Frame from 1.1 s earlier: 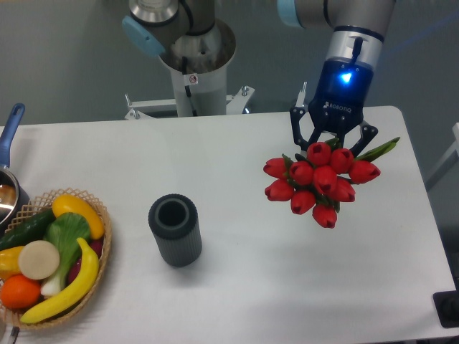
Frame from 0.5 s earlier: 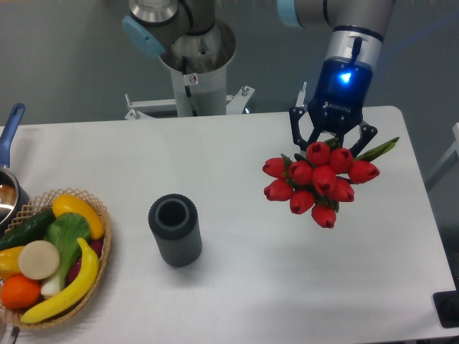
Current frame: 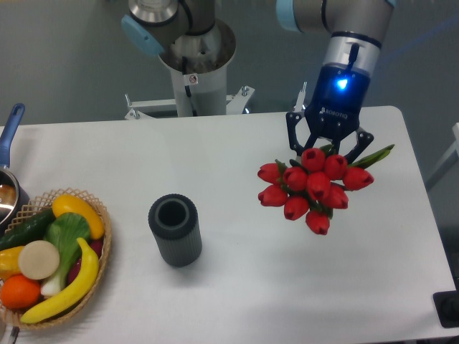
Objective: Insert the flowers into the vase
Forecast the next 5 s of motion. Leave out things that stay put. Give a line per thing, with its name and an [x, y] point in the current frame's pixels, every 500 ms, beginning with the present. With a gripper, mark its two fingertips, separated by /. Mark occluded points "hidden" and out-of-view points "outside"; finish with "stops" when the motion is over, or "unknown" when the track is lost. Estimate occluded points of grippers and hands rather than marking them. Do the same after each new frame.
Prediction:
red tulip bouquet: [316, 186] [273, 200] [217, 183] [160, 156] [138, 143] [130, 142] [136, 155] [153, 173] [162, 189] [170, 198] [175, 202]
gripper: [325, 184]/[302, 178] [289, 204]/[266, 195] [243, 200]/[221, 187] [182, 187]/[164, 169] [153, 170]/[139, 152] [142, 171]/[129, 153] [146, 181]/[134, 163] [163, 197]/[150, 179] [168, 209]/[156, 191] [176, 217]/[163, 199] [181, 220]/[167, 202]

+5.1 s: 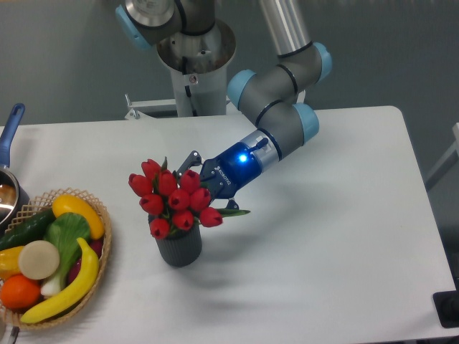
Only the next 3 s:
red tulip bouquet: [176, 203] [183, 201] [181, 201] [176, 199] [174, 192] [168, 188] [166, 186]
dark grey ribbed vase: [175, 230] [179, 230] [186, 227] stops
gripper: [182, 221]/[168, 201] [198, 225]/[170, 189] [201, 225]/[172, 189] [202, 223]/[172, 189] [206, 218]/[176, 186] [220, 201]/[188, 174] [277, 177]/[240, 160]

